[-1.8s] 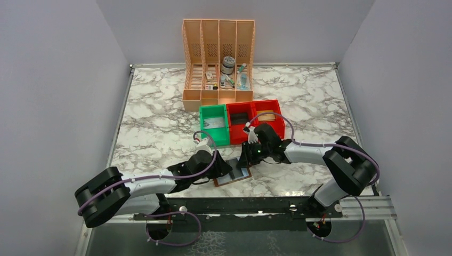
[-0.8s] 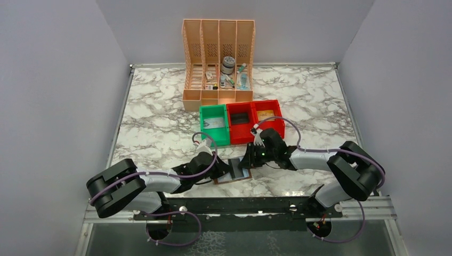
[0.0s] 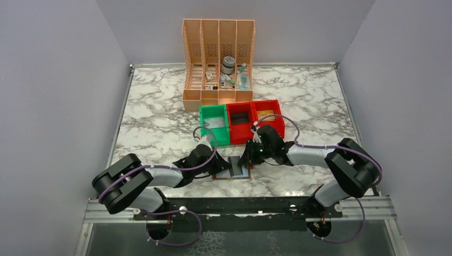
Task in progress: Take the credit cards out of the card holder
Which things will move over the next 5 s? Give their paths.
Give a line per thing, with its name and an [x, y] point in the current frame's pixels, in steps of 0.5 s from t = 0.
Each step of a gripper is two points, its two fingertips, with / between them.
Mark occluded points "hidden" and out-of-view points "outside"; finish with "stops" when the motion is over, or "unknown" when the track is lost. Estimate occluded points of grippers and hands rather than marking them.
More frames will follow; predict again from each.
black credit card: [236, 166] [235, 165] [230, 165] [224, 158] [226, 150] [228, 143] [230, 141] [234, 137] [238, 129] [247, 116] [240, 108]
robot's left gripper: [231, 165]/[231, 165] [234, 164]/[234, 164] [229, 164]/[229, 164] [223, 157]/[223, 157] [223, 148]/[223, 148] [226, 144]/[226, 144] [228, 140]/[228, 140] [231, 142]/[231, 142] [224, 141]/[233, 143] [204, 146]/[220, 145] [199, 149]/[216, 147]
robot's right gripper: [239, 163]/[241, 163] [239, 163]/[241, 163] [239, 163]/[241, 163] [240, 149]/[249, 148] [247, 130]/[259, 128] [244, 133]/[252, 130] [240, 143]/[241, 141] [237, 144]/[237, 144] [241, 138]/[241, 138] [250, 117]/[250, 117] [242, 111]/[242, 111]

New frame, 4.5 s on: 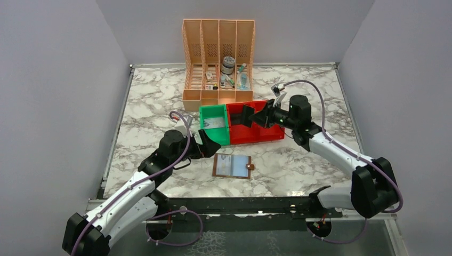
black credit card: [247, 116] [240, 108] hidden hidden hidden hidden [240, 120] hidden hidden hidden [241, 117]
robot's left gripper: [204, 146]/[220, 145] [199, 149]/[216, 147] [198, 148]/[215, 146] [198, 148]/[215, 146] [198, 148]/[215, 146] [198, 148]/[215, 146] [198, 148]/[215, 146] [199, 148]/[216, 147] [200, 148]/[217, 147] [205, 151]/[219, 150] [214, 161]/[224, 161]
robot's right gripper: [250, 117]/[250, 117] [242, 111]/[243, 111] [244, 113]/[244, 112] [239, 112]/[240, 111] [238, 116]/[238, 115] [234, 122]/[236, 116] [236, 120]/[237, 120] [237, 133]/[238, 132] [240, 124]/[241, 123] [241, 122]/[246, 120] [236, 153]/[240, 153]

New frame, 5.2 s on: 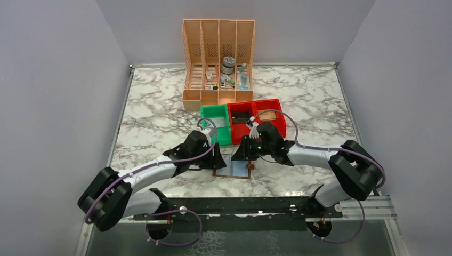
brown card holder: [232, 166] [235, 166] [239, 165] [240, 165] stops
silver credit card: [224, 165] [226, 164] [230, 163] [231, 163] [232, 164] [235, 164] [235, 164] [239, 163] [244, 163] stops
robot's left gripper: [217, 164]/[226, 165] [220, 164]/[225, 164] [223, 165]/[224, 165] [226, 166]/[226, 166] [227, 167]/[227, 167] [229, 167]/[229, 167] [229, 167]/[229, 167] [229, 166]/[229, 166] [228, 166]/[229, 166] [231, 158]/[238, 159] [239, 165]/[240, 165]
robot's right gripper: [232, 158]/[235, 158] [229, 163]/[232, 163] [234, 161]/[237, 162] [234, 162]/[237, 162] [236, 162]/[237, 162] [239, 160]/[242, 160] [237, 160]/[238, 161] [243, 162]/[244, 162] [250, 160]/[250, 160] stops

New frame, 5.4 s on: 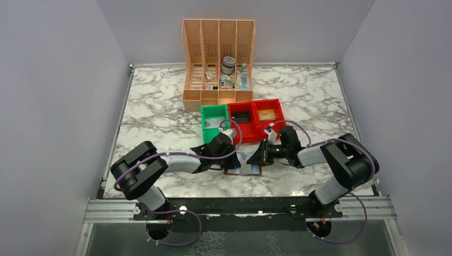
silver credit card: [246, 163] [254, 146] [242, 135] [225, 128] [213, 124] hidden hidden hidden hidden hidden hidden
robot's left gripper: [240, 165]/[241, 165] [234, 165]/[237, 165] [203, 150]/[217, 150] [184, 155]/[201, 150] [185, 157]/[201, 151] [185, 156]/[201, 149] [185, 157]/[201, 151] [191, 156]/[206, 150] [199, 155]/[211, 152] [192, 153]/[203, 148] [189, 154]/[200, 149]
robot's right gripper: [247, 162]/[248, 163] [255, 145]/[256, 145] [246, 133]/[246, 133] [219, 117]/[220, 116] [216, 119]/[217, 118] [215, 118]/[215, 117] [213, 123]/[214, 120] [216, 123]/[218, 120] [216, 131]/[217, 130] [210, 130]/[210, 130] [217, 127]/[218, 127]

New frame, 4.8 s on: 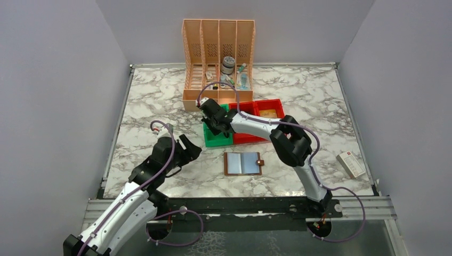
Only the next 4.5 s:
robot's left gripper: [189, 154]/[200, 149] [189, 155]/[200, 150] [192, 155]/[204, 150] [206, 157]/[218, 155] [226, 160]/[237, 161] [229, 166]/[236, 167] [234, 170]/[235, 170] [236, 170]/[236, 170] [232, 170]/[238, 172] [210, 142]/[231, 146]
robot's right gripper: [214, 130]/[215, 129] [217, 126]/[218, 125] [213, 128]/[214, 128] [237, 143]/[241, 141] [248, 164]/[254, 162] [251, 167]/[259, 166] [247, 164]/[254, 164] [245, 167]/[247, 166] [252, 167]/[259, 166] [274, 119]/[290, 120]

